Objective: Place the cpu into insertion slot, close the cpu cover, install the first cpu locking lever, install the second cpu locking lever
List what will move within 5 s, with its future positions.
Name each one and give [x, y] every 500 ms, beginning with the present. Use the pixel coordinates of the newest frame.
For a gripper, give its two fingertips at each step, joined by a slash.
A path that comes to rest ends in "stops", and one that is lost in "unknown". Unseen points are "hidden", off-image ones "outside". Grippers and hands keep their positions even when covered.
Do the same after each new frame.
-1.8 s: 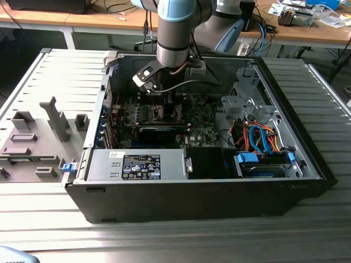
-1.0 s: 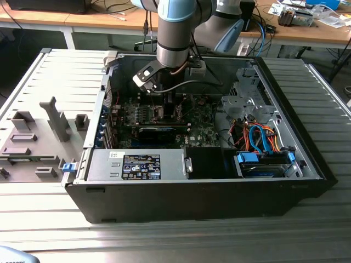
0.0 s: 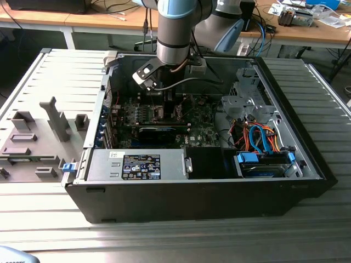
gripper: [167, 119]/[167, 108] [167, 118]/[167, 107] [167, 117]/[167, 111] [167, 114]/[167, 114] [167, 115]/[167, 115] [167, 113]/[167, 113] [168, 109]/[168, 109] [168, 104]/[168, 104] [168, 101]/[168, 100] stops

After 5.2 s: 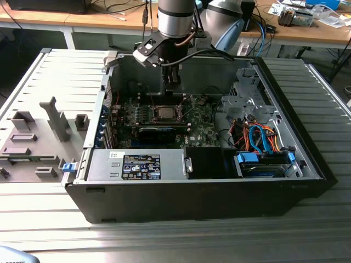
gripper: [168, 98]/[168, 98] [168, 98]/[168, 98] [170, 98]/[170, 98] [173, 98]/[173, 98] [177, 98]/[177, 98] [178, 98]/[178, 98] [179, 98]/[179, 98] stops

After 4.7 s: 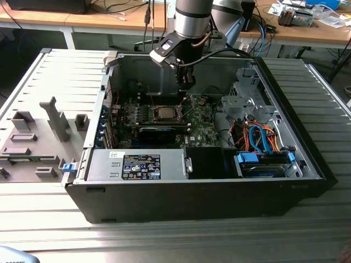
gripper: [181, 98]/[181, 98] [182, 98]/[182, 98] [182, 98]/[182, 98] [183, 98]/[183, 98] [184, 98]/[184, 98] [185, 98]/[185, 98] [186, 98]/[186, 98] [186, 98]/[186, 98] [187, 99]/[187, 98] [189, 99]/[189, 99] [191, 99]/[191, 99]

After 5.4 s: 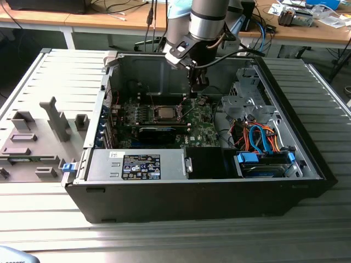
gripper: [192, 99]/[192, 99] [193, 99]/[193, 99] [194, 99]/[194, 99] [195, 99]/[195, 99] [196, 99]/[195, 99] [196, 99]/[196, 99] [196, 100]/[196, 100] [197, 101]/[197, 101] [199, 101]/[199, 101] stops

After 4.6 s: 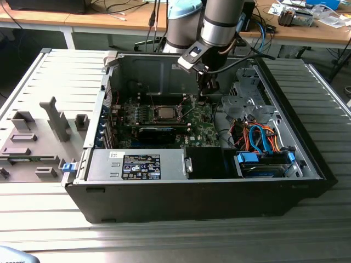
gripper: [201, 102]/[201, 102] [200, 104]/[200, 104] [200, 104]/[200, 104] [199, 104]/[199, 104] [197, 104]/[197, 104] [196, 104]/[195, 104] [195, 104]/[195, 104] [195, 104]/[195, 104] [194, 104]/[194, 104] stops

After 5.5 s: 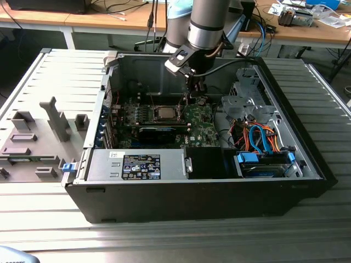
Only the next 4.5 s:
metal CPU socket cover: [183, 104] [183, 104] [182, 104] [182, 104] [182, 104] [181, 104] [181, 104] [180, 104] [177, 106] [168, 111]

